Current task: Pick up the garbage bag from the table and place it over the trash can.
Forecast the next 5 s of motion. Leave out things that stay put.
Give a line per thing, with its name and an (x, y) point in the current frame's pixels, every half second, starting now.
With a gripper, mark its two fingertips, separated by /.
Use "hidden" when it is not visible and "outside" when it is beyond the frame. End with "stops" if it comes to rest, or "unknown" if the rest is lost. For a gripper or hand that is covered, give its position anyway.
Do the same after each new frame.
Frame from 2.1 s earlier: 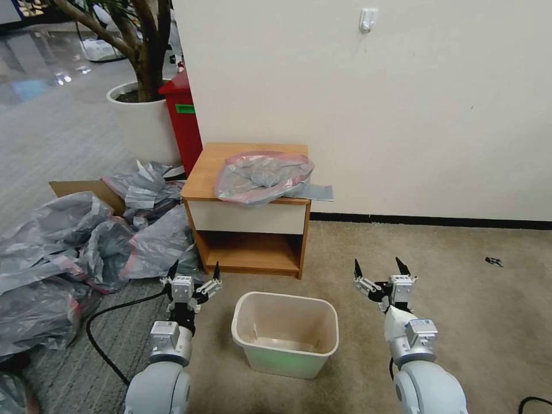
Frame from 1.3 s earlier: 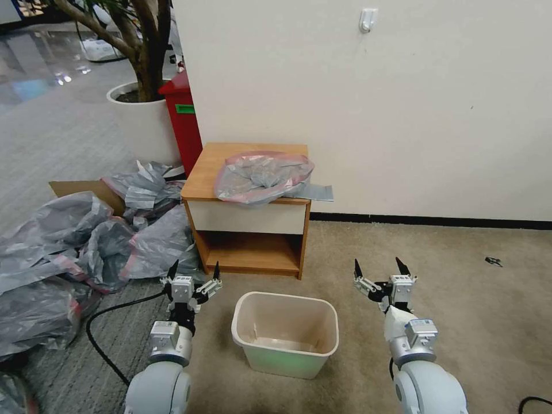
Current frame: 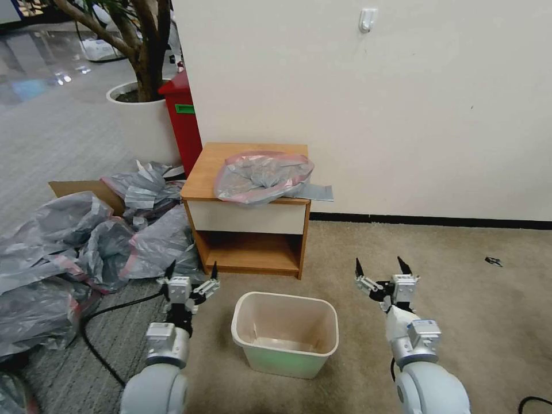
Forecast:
gray garbage bag with pink rim: (267, 179) (267, 179) (267, 179) (267, 179) (267, 179) (267, 179) (267, 179) (269, 181) (270, 213) (271, 253) (272, 293)
robot's left gripper: (177, 260)/(217, 262) (132, 260)/(182, 258) (113, 269)/(168, 265) (110, 275)/(164, 270) (111, 281)/(165, 276) (110, 283)/(163, 276) (109, 283)/(163, 276) (108, 284)/(162, 277) (106, 284)/(162, 279) (115, 285)/(169, 281) (111, 283)/(166, 279)
robot's right gripper: (398, 259)/(358, 260) (441, 244)/(389, 239) (429, 247)/(380, 241) (386, 228)/(356, 215) (341, 209)/(331, 186) (329, 204)/(322, 180) (326, 195)/(324, 183) (330, 192)/(330, 192) (327, 223)/(327, 223) (315, 286)/(315, 286) (320, 308)/(320, 308)

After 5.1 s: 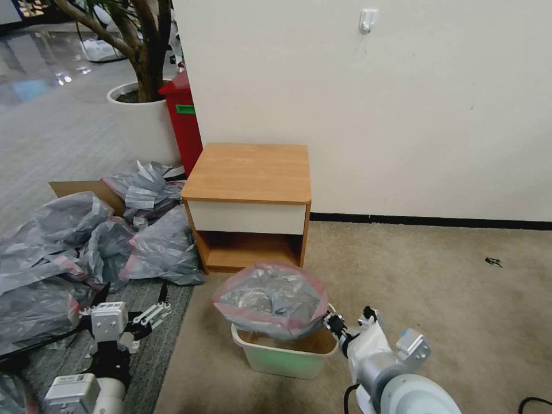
gray garbage bag with pink rim: (272, 301) (272, 308) (273, 309) (274, 309) (276, 309) (278, 310) (279, 313) (282, 316) (282, 308) (278, 295) (277, 291)
pale green plastic trash can: (285, 334) (285, 334) (285, 334) (285, 334) (285, 334) (285, 334) (285, 335) (287, 338) (287, 326) (283, 310) (282, 306)
robot's left gripper: (111, 283)/(166, 280) (114, 283)/(169, 279) (168, 262)/(215, 268) (216, 276)/(248, 283) (224, 291)/(249, 297) (230, 306)/(247, 309) (233, 312)/(249, 316) (238, 315)/(250, 317) (243, 302)/(246, 302) (235, 282)/(237, 282) (235, 281)/(238, 282)
robot's right gripper: (322, 312)/(321, 311) (350, 323)/(336, 304) (363, 294)/(335, 275) (381, 283)/(350, 267) (383, 283)/(353, 265) (385, 284)/(355, 265) (384, 286)/(354, 267) (384, 287)/(354, 268) (371, 285)/(339, 271) (338, 267)/(304, 267) (320, 265)/(300, 265)

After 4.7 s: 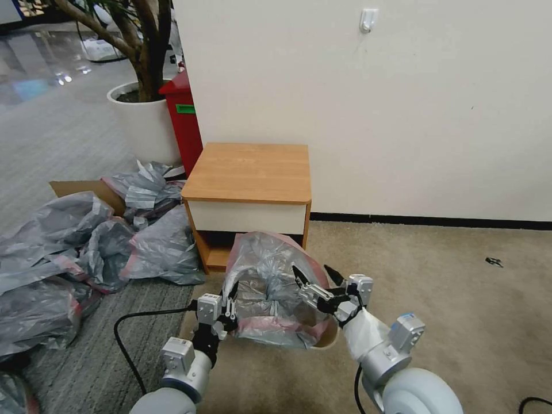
pale green plastic trash can: (281, 306) (283, 306) (286, 308) (283, 302) (280, 296) (278, 295) (275, 289) (274, 284) stops
robot's left gripper: (235, 280)/(238, 281) (236, 282)/(239, 282) (238, 283)/(241, 283) (238, 280)/(241, 281) (232, 275)/(234, 275) (231, 278)/(233, 278) (224, 268)/(226, 268) (224, 263)/(227, 263) stops
robot's right gripper: (326, 268)/(295, 269) (317, 263)/(304, 263) (321, 253)/(321, 253) (352, 253)/(352, 253) (354, 271)/(354, 271) (356, 269)/(351, 267) (361, 297)/(342, 278) (352, 310)/(334, 279) (348, 298)/(340, 283) (345, 295)/(345, 295) (338, 316)/(337, 315)

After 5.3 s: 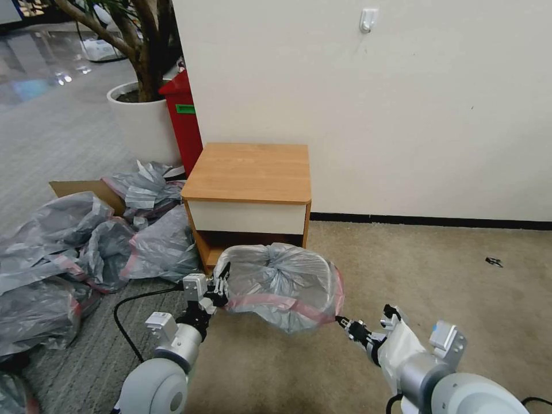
gray garbage bag with pink rim: (280, 285) (280, 290) (279, 286) (274, 283) (283, 279) (285, 278) (287, 277) (288, 277) (287, 277) stops
robot's left gripper: (227, 262)/(230, 262) (229, 264)/(231, 264) (225, 263)/(227, 263) (222, 272)/(224, 272) (231, 273)/(233, 272) (235, 274)/(237, 273) (238, 275)/(240, 274) (239, 273)/(241, 272) (238, 268)/(240, 267) stops
robot's right gripper: (338, 319)/(338, 319) (334, 318)/(334, 317) (346, 305)/(346, 305) (367, 268)/(356, 255) (351, 270)/(337, 246) (344, 263)/(334, 242) (345, 254)/(342, 247) (347, 254)/(347, 254) (343, 261)/(343, 261) (338, 265)/(338, 265) (339, 253)/(338, 253)

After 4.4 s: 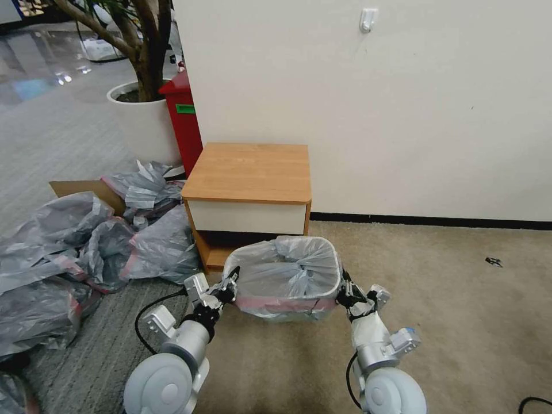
pale green plastic trash can: (283, 279) (282, 278) (281, 276) (280, 274) (282, 278) (275, 275) (275, 280) (276, 286) (278, 288) (283, 287) (287, 290)
robot's left gripper: (237, 268)/(239, 267) (237, 267)/(238, 266) (232, 266)/(234, 265) (236, 263)/(237, 262) (236, 267)/(238, 266) (230, 265)/(232, 264) (230, 265)/(232, 265) (230, 260)/(233, 261) (235, 254)/(238, 255) (239, 250)/(242, 251) (246, 250)/(249, 251)
robot's right gripper: (339, 266)/(339, 266) (339, 253)/(339, 253) (331, 264)/(331, 264) (333, 272)/(333, 272) (348, 267)/(339, 266) (367, 260)/(347, 250) (316, 204)/(284, 223) (258, 269)/(251, 282) (255, 276)/(255, 276) (257, 277)/(257, 277) (263, 273)/(263, 273)

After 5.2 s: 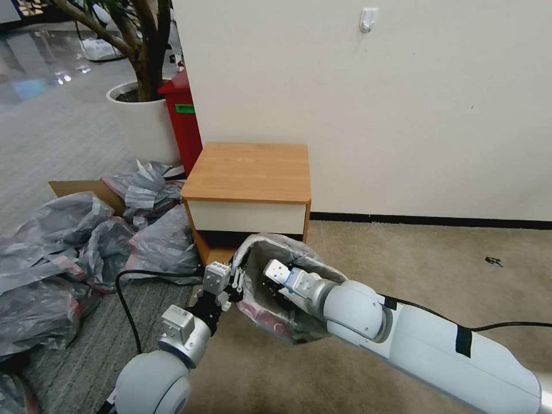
gray garbage bag with pink rim: (287, 288) (289, 285) (293, 280) (296, 282) (294, 286) (290, 292) (286, 298) (298, 325) (296, 336) (290, 340) (284, 339)
pale green plastic trash can: (288, 289) (289, 286) (292, 283) (294, 284) (291, 288) (286, 294) (282, 299) (294, 327) (291, 337) (286, 341) (281, 340)
robot's left gripper: (247, 249)/(250, 250) (249, 245)/(251, 246) (252, 240)/(255, 241) (254, 241)/(257, 243) (248, 247)/(250, 247) (246, 256)/(248, 256) (237, 276)/(239, 275) (246, 308)/(248, 308) (243, 313)/(246, 313) (235, 319)/(245, 318) (218, 317)/(248, 314)
robot's right gripper: (263, 271)/(263, 272) (268, 266)/(268, 266) (270, 265)/(270, 265) (272, 265)/(272, 265) (271, 269)/(271, 269) (272, 269)/(271, 270) (309, 245)/(309, 246) (393, 261)/(367, 263) (412, 263)/(366, 264) (406, 262)/(361, 263) (406, 265)/(361, 265)

